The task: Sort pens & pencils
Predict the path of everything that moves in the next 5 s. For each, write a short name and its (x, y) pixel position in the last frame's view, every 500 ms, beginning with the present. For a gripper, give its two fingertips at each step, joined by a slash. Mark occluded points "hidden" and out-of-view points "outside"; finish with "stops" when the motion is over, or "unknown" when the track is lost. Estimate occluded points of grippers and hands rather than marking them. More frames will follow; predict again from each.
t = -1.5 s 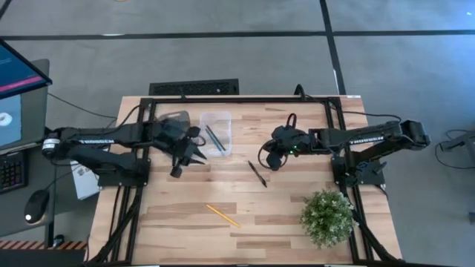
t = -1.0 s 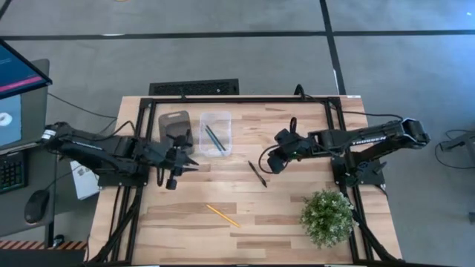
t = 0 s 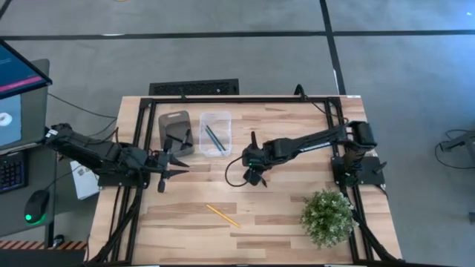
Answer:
black pen: (258, 174) (258, 174) (258, 174) (258, 174) (258, 174) hidden hidden hidden hidden hidden (223, 165)
robot's right gripper: (254, 167)/(256, 165) (250, 167)/(252, 165) (249, 170)/(254, 164) (248, 169)/(253, 163) (256, 179)/(261, 174) (260, 184)/(265, 178) (262, 183)/(264, 180) (261, 181)/(264, 179) (255, 180)/(257, 178) (252, 180)/(253, 178) (232, 177)/(233, 174)

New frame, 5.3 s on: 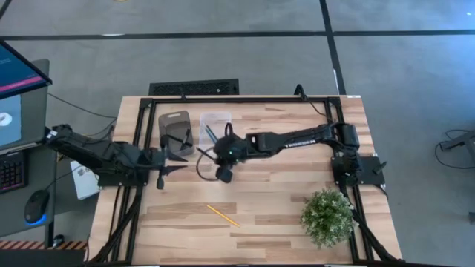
black pen: (208, 155) (197, 145) (195, 146) (194, 147) (192, 149) stops
robot's left gripper: (188, 161)/(188, 165) (178, 140)/(180, 144) (181, 155)/(180, 159) (181, 153)/(181, 160) (181, 147)/(181, 159) (179, 143)/(180, 154) (180, 144)/(180, 155) (183, 142)/(183, 153) (186, 139)/(187, 150) (186, 143)/(186, 146) (186, 144)/(186, 145)
robot's right gripper: (216, 163)/(217, 160) (199, 151)/(200, 147) (196, 150)/(197, 147) (196, 153)/(197, 149) (196, 153)/(197, 150) (195, 158)/(196, 154) stops

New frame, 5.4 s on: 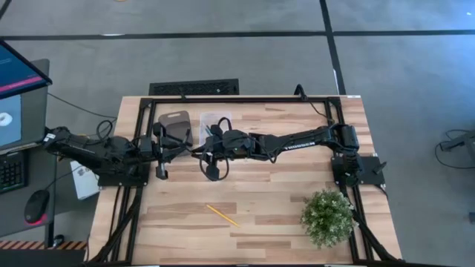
black pen: (189, 151) (187, 144) (182, 136) (176, 131) (173, 132) (175, 136) (177, 139) stops
robot's left gripper: (186, 143)/(186, 145) (186, 143)/(186, 144) (183, 131)/(184, 132) (176, 120)/(177, 121) (171, 121)/(172, 121) (176, 128)/(177, 128) (176, 133)/(178, 133) (176, 131)/(178, 132) (180, 120)/(182, 121) (177, 110)/(178, 113) (176, 129)/(177, 132)
robot's right gripper: (192, 157)/(192, 154) (192, 160)/(193, 152) (220, 161)/(223, 151) (236, 167)/(239, 157) (236, 174)/(238, 164) (236, 175)/(238, 165) (236, 175)/(238, 165) (236, 175)/(238, 165) (236, 175)/(238, 165) (236, 175)/(238, 165) (235, 184)/(237, 173)

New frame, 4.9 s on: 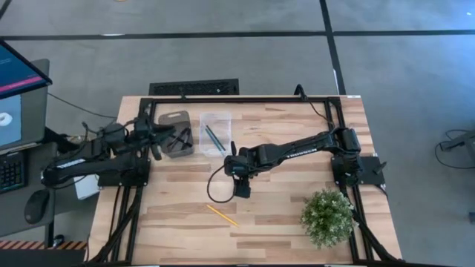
robot's left gripper: (175, 126)/(176, 129) (176, 143)/(176, 146) (179, 147)/(179, 151) (179, 150)/(179, 153) (180, 152)/(180, 156) (182, 165)/(181, 168) (194, 182)/(193, 186) (200, 175)/(198, 181) (197, 192)/(190, 203) (204, 195)/(198, 205) (212, 200)/(207, 210)
robot's right gripper: (236, 182)/(238, 171) (231, 184)/(233, 173) (227, 185)/(230, 174) (222, 201)/(225, 190) (224, 211)/(229, 201) (224, 212)/(229, 201) (224, 211)/(229, 200) stops

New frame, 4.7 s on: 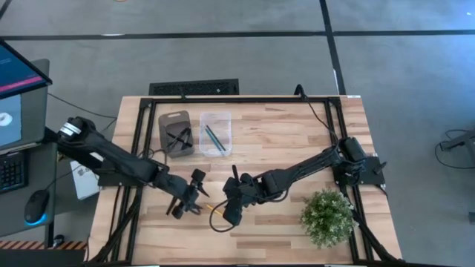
robot's left gripper: (209, 197)/(203, 207) (215, 203)/(209, 212) (217, 205)/(211, 214) (217, 204)/(211, 213) (214, 204)/(209, 213) (211, 206)/(206, 214) (210, 207)/(207, 212) (211, 207)/(208, 211) stops
robot's right gripper: (225, 207)/(230, 197) (227, 209)/(232, 199) (238, 211)/(243, 201) stops

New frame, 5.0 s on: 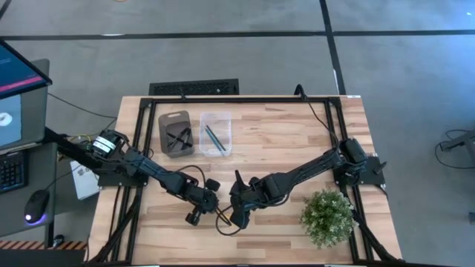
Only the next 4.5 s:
yellow pencil: (223, 217) (223, 217) (223, 218) (223, 207) (223, 194) (223, 180) (218, 149) (216, 137) stops
robot's left gripper: (210, 209)/(210, 209) (210, 209)/(210, 209) (209, 208)/(208, 208) (206, 203)/(206, 203) (206, 197)/(206, 197) (208, 170)/(208, 171) (206, 137)/(206, 137) (207, 121)/(207, 121) (209, 127)/(209, 127) (210, 130)/(209, 131)
robot's right gripper: (236, 211)/(242, 201) (236, 211)/(242, 201) (236, 211)/(242, 201) (235, 209)/(241, 199) (242, 210)/(247, 200) (247, 207)/(253, 196) stops

